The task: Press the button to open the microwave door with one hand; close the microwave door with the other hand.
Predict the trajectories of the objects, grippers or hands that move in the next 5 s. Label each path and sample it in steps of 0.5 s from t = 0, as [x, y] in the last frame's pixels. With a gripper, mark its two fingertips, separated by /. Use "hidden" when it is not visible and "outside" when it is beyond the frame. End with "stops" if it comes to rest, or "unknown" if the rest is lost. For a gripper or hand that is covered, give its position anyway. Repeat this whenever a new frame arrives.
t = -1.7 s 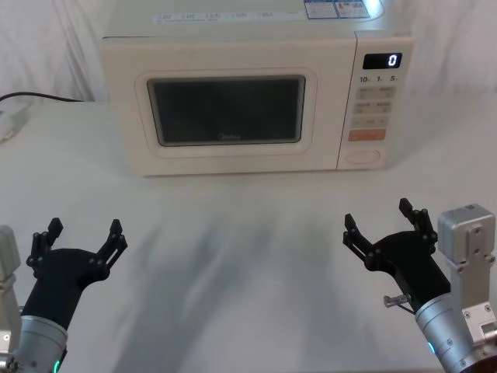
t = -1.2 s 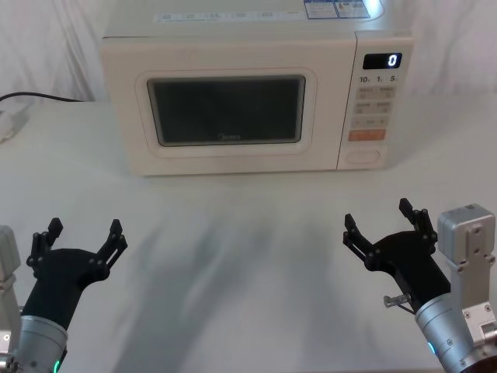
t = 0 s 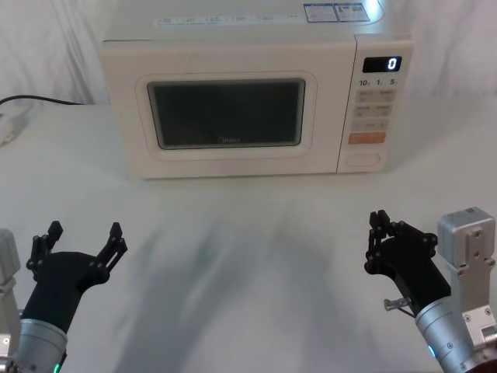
right gripper: [374, 214]/[381, 211] [375, 214]/[381, 212] [375, 211]/[381, 210] [374, 206]/[380, 204] [374, 200]/[380, 198] [368, 185]/[374, 184] [363, 172]/[368, 172] [363, 167]/[368, 167] [364, 164]/[369, 163] [366, 160]/[370, 159] [367, 155]/[372, 154]

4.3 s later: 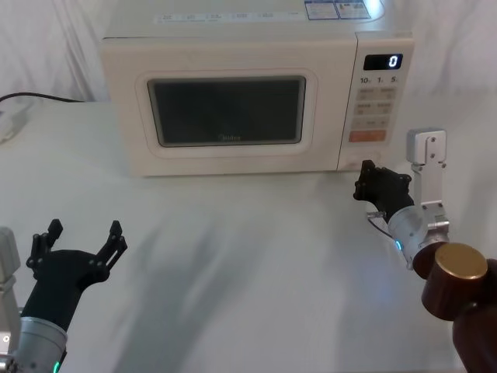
white microwave door: [231, 105] [231, 105] [231, 105] [230, 105] [229, 105] [228, 111] [229, 135] [194, 172] [173, 185] [169, 186] [169, 186]
right gripper: [365, 162]/[370, 161] [367, 157]/[371, 156] [368, 153]/[372, 152] [365, 152]/[370, 151] [364, 152]/[369, 151] [362, 152]/[367, 151] [360, 154]/[364, 153] [362, 158]/[367, 157] [365, 167]/[370, 166] [366, 176]/[372, 175] [368, 184]/[374, 183]

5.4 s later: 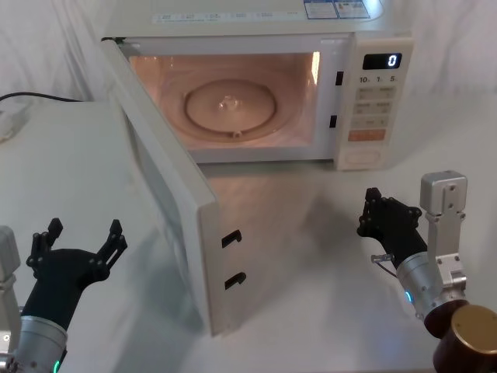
left gripper: [57, 220]/[116, 221] [57, 220]/[116, 221] [57, 220]/[116, 221] [57, 222]/[116, 223] [57, 223]/[116, 224] [61, 222]/[112, 223] [72, 221]/[99, 221] [80, 222]/[90, 222] [85, 196]/[92, 197] [92, 152]/[99, 153] [121, 129]/[128, 130]
right gripper: [369, 190]/[375, 189] [359, 189]/[383, 186] [349, 191]/[393, 184] stops

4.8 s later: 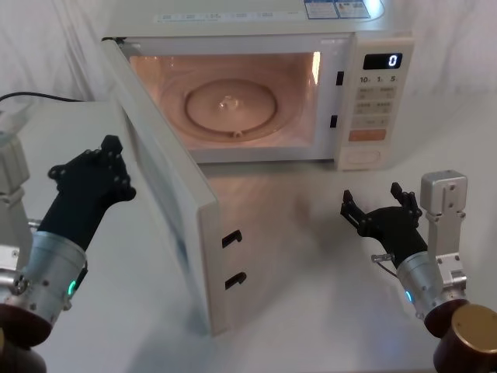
white microwave door: [169, 186] [184, 183] [210, 163] [222, 145] [229, 132] [230, 122] [231, 114] [231, 110] stops
left gripper: [108, 137]/[116, 138] [140, 118]/[147, 119] [172, 103]/[180, 105] [196, 92]/[203, 94] [213, 82]/[220, 83] [224, 71]/[231, 72] [235, 64]/[241, 65] [242, 61]/[248, 62] stops

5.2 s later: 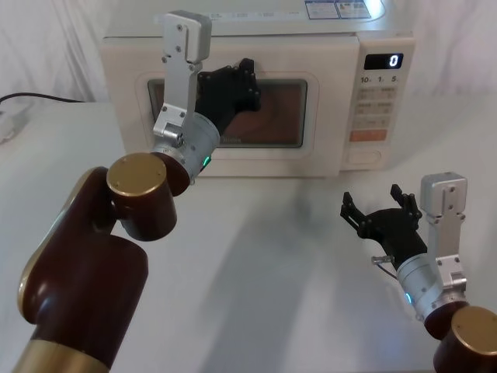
left gripper: [245, 60]/[252, 61] [245, 57]/[252, 58] [246, 55]/[252, 57] [245, 57]/[251, 58] [237, 61]/[244, 62] [214, 87]/[221, 88] [181, 132]/[188, 132] [154, 164]/[161, 165] [138, 187]/[145, 187] [134, 192]/[141, 192] [135, 192]/[142, 192]

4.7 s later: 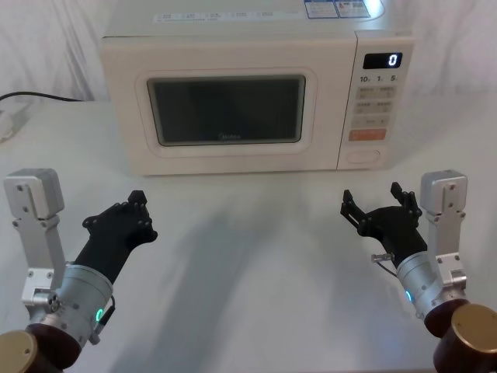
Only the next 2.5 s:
left gripper: [134, 192]/[141, 192] [135, 192]/[142, 192] [128, 189]/[153, 189] [123, 190]/[158, 190] [119, 191]/[163, 191] [115, 192]/[167, 192]

